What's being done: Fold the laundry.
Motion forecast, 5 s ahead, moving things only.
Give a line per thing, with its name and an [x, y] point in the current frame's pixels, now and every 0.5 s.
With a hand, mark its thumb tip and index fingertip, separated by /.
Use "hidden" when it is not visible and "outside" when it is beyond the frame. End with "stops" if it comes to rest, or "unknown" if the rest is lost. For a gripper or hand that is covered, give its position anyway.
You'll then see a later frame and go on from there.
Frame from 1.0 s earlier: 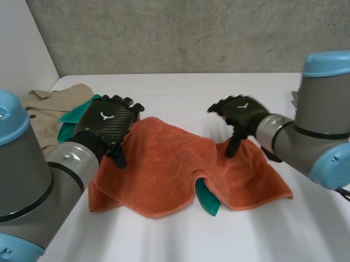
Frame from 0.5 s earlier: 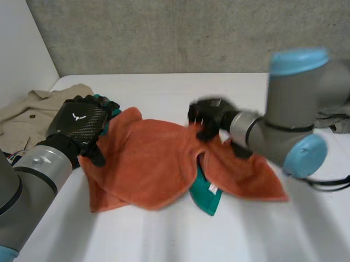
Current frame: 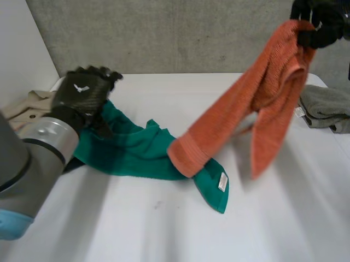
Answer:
orange towel: [256, 105] [255, 129] [253, 153] [243, 164] [220, 162] [197, 169] [196, 153] [150, 60] [184, 127] [197, 154] [197, 154]
green towel: [142, 153] [106, 131] [71, 109] [50, 101] [49, 109] [46, 110] stops
left robot hand: [109, 135]/[120, 77] outside outside outside [84, 129]/[86, 78] [130, 177]/[140, 129] [147, 139]/[148, 127] [151, 99]/[157, 82] [135, 138]/[140, 100] [112, 137]/[130, 99] [118, 158]/[144, 126]
right robot hand: [301, 39]/[294, 21] [286, 77]/[277, 59] [271, 114]/[260, 97] [243, 130]/[230, 115] [226, 132]/[207, 109] [252, 158]/[223, 115] [232, 117]/[223, 107] [246, 59]/[238, 44] [271, 122]/[257, 104] [283, 147]/[253, 113] [221, 142]/[191, 112]

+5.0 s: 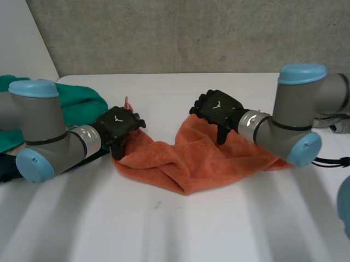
orange towel: [197, 154] [194, 154] [201, 124] [203, 115] [196, 135] [190, 156] [185, 168] [184, 169] [181, 144] [175, 82] [182, 114]
left robot hand: [118, 158]/[144, 126] [122, 155]/[142, 140] [130, 134]/[145, 98] [134, 133]/[145, 87] [130, 160]/[141, 119] [126, 188]/[137, 151] [123, 197]/[137, 164] [122, 181]/[143, 148] [118, 152]/[138, 124] [108, 106]/[117, 86] [114, 142]/[121, 120]
right robot hand: [221, 142]/[191, 112] [211, 134]/[194, 120] [233, 85]/[222, 71] [249, 74]/[240, 58] [257, 117]/[243, 100] [264, 161]/[245, 141] [271, 181]/[247, 159] [275, 164]/[246, 141] [283, 132]/[257, 109] [296, 76]/[283, 58] [294, 113]/[286, 101]

